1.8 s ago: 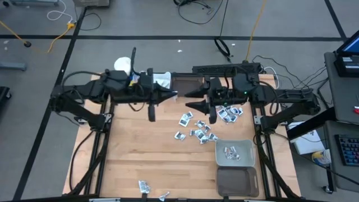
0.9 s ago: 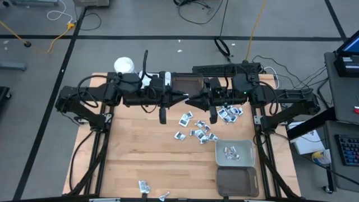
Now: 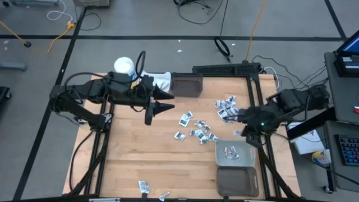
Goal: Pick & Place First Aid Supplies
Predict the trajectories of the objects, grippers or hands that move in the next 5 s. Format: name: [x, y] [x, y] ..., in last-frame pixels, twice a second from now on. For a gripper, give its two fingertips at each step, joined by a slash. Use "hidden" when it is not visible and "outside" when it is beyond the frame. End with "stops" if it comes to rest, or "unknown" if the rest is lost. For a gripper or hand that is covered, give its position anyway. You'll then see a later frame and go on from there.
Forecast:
small white packet: [237, 134] hidden hidden hidden hidden hidden hidden [238, 156] stops
robot's left gripper: [175, 96]/[175, 105] [175, 96]/[175, 105] [174, 100]/[174, 109] [174, 103]/[174, 112] [170, 110]/[169, 119] [169, 114]/[168, 123] [157, 131]/[159, 138] [157, 164]/[158, 168] [156, 190]/[158, 193] [152, 182]/[155, 186] [152, 185]/[154, 190]
robot's right gripper: [242, 136]/[242, 136] [243, 143]/[243, 143] [239, 152]/[239, 152] [240, 156]/[241, 153] [234, 158]/[238, 151] [210, 141]/[209, 135] [205, 122]/[203, 115] [207, 126]/[203, 119] [208, 128]/[203, 121] stops

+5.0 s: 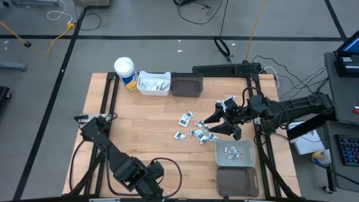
crumpled white packet: [164, 196] hidden hidden hidden hidden hidden hidden hidden hidden hidden [180, 91]
robot's left gripper: [152, 185]/[154, 190] [160, 191]/[163, 195] [162, 188]/[165, 191] [164, 193]/[167, 196] [165, 193]/[168, 196] [166, 193]/[168, 196] [166, 195]/[168, 198] [165, 194]/[166, 195] [160, 168]/[160, 168] [159, 114]/[159, 114] [182, 90]/[182, 90]
robot's right gripper: [208, 130]/[204, 122] [209, 132]/[204, 124] [209, 132]/[204, 124] [210, 132]/[205, 124] [210, 132]/[205, 124] [210, 132]/[205, 124] [211, 131]/[206, 124] [214, 130]/[209, 122] [216, 129]/[210, 121] [215, 123]/[210, 115] [197, 106]/[196, 98]

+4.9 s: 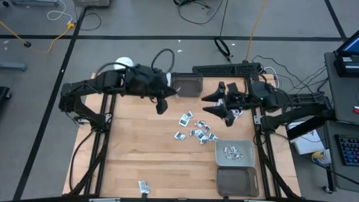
crumpled white packet: [178, 91] [188, 93] [187, 96] [192, 97] [211, 109] [236, 132] hidden hidden hidden [232, 152] [232, 152]
robot's left gripper: [177, 92]/[177, 92] [187, 93]/[187, 93] [187, 96]/[187, 96] [187, 98]/[187, 99] [179, 92]/[178, 102] [177, 90]/[176, 100] [177, 90]/[176, 100] [177, 92]/[176, 101] [174, 100]/[171, 110] stops
robot's right gripper: [202, 108]/[201, 99] [188, 101]/[188, 93] [185, 103]/[185, 98] [186, 101]/[186, 101] [213, 112]/[213, 112] [242, 140]/[242, 140] [247, 145]/[247, 145] [239, 152]/[239, 152] [233, 152]/[236, 149] [227, 150]/[231, 146] [206, 115]/[206, 110]

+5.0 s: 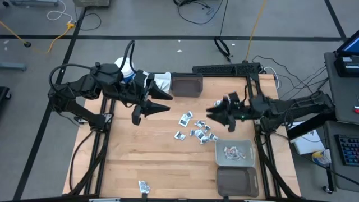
robot's left gripper: [173, 98]/[170, 108] [173, 95]/[171, 105] [156, 127]/[154, 136] [128, 143]/[129, 151] [131, 159]/[132, 169] [136, 172]/[138, 182] [136, 178]/[138, 188] [140, 181]/[141, 189] [141, 184]/[141, 184] [136, 178]/[136, 178] [133, 177]/[133, 178]
robot's right gripper: [206, 115]/[206, 110] [194, 99]/[193, 92] [193, 104]/[191, 96] [192, 98]/[191, 90] [192, 98]/[191, 91] [194, 100]/[193, 92] stops

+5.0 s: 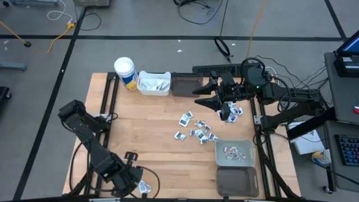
small white packet: [147, 189] [147, 189] hidden hidden hidden hidden hidden [171, 96] [178, 93] [190, 97] [203, 106]
robot's left gripper: [133, 177]/[133, 178] [140, 172]/[135, 179] [146, 180]/[141, 186] [145, 180]/[140, 186] [145, 182]/[142, 186] [144, 184]/[144, 184] [154, 172]/[154, 172] [170, 120]/[170, 120] [176, 94]/[176, 94] [188, 97]/[188, 97] [187, 99]/[187, 101]
robot's right gripper: [194, 100]/[193, 92] [195, 100]/[193, 92] [195, 100]/[193, 92] [195, 100]/[193, 92] [195, 100]/[193, 92] [195, 100]/[193, 92] [199, 98]/[196, 90] [197, 94]/[196, 86] [186, 96]/[186, 86] [185, 97]/[185, 89] [187, 95]/[187, 95]

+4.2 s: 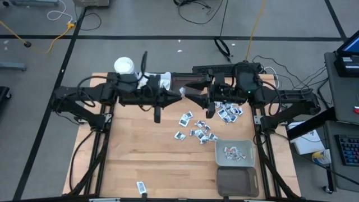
small white packet: [182, 91] [195, 101] [208, 110] [227, 127] hidden hidden hidden [228, 154] stops
robot's left gripper: [182, 97]/[182, 97] [187, 96]/[187, 96] [180, 102]/[180, 108] [176, 98]/[175, 106] [176, 98]/[175, 105] [176, 99]/[175, 106] [175, 105]/[174, 111] [169, 111]/[166, 118] [161, 114]/[158, 121] [144, 139]/[140, 147] [132, 156]/[126, 161]
robot's right gripper: [185, 94]/[185, 85] [185, 97]/[185, 94] [199, 102]/[199, 102] [232, 134]/[232, 134] [239, 140]/[239, 140] [231, 150]/[231, 150] [227, 153]/[232, 150] [212, 132]/[213, 128] [208, 112]/[206, 104] [199, 111]/[197, 103] [199, 118]/[196, 110]

